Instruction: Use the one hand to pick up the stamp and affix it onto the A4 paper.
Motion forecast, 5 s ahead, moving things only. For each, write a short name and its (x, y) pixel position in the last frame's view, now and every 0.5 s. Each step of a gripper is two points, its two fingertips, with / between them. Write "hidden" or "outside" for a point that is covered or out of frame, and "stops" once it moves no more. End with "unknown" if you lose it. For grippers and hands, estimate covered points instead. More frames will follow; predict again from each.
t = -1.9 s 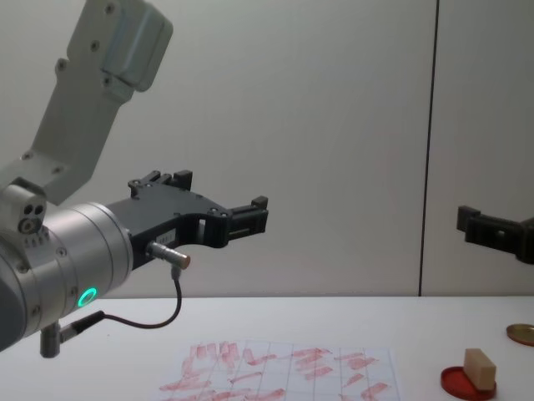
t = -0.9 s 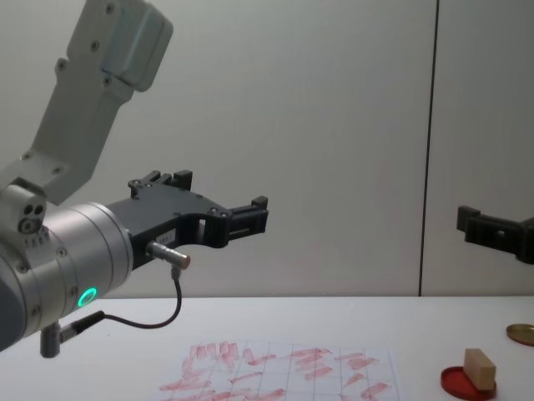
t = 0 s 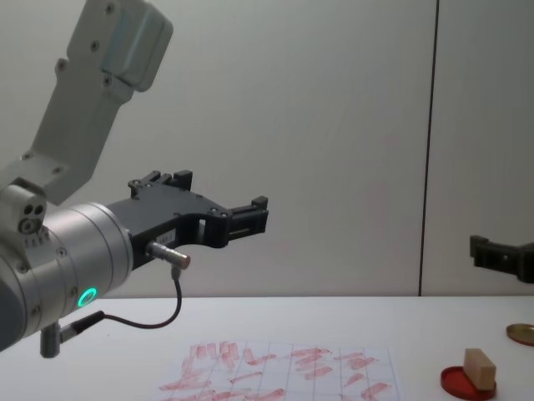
wooden block stamp: (480, 369) (480, 369) (480, 369) (480, 369) (480, 369) (480, 369) (480, 370) (481, 373) (481, 376) (479, 364) (462, 324)
robot's right gripper: (472, 248)/outside (477, 272)/outside (476, 303)/outside (466, 330)/(531, 329) (453, 351)/(516, 348) (455, 363)/(499, 360) (470, 368)/(485, 366) (471, 373)/(486, 372) (473, 381)/(487, 381) (471, 375)/(486, 375) (456, 300)/(471, 300)

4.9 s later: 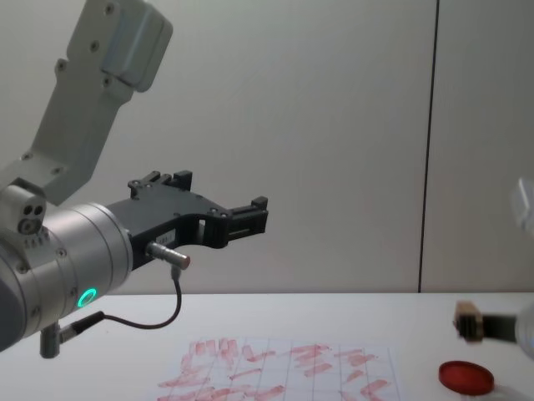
wooden block stamp: (469, 322) (432, 332) (395, 342) (358, 353) (345, 380) (343, 391) (341, 399) (341, 399) (343, 399) (352, 383) (381, 328)
robot's right gripper: (460, 319)/(474, 319) (438, 262)/(452, 261) (389, 300)/(403, 298) (348, 354)/(363, 350) (335, 383)/(350, 379) outside/(349, 398) outside outside outside (338, 399)/(352, 397) (342, 302)/(357, 301)

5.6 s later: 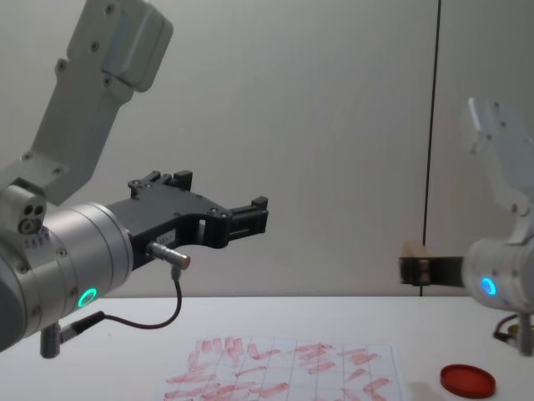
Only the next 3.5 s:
wooden block stamp: (416, 262) (470, 295) (495, 333) (486, 357) (474, 365) stops
robot's right gripper: (404, 269)/(420, 268) (462, 300)/(478, 300) (487, 342)/(502, 341) (474, 361)/(489, 361) (455, 358)/(479, 358) (436, 339)/(489, 337) (436, 278)/(500, 276) (446, 232)/(513, 230)

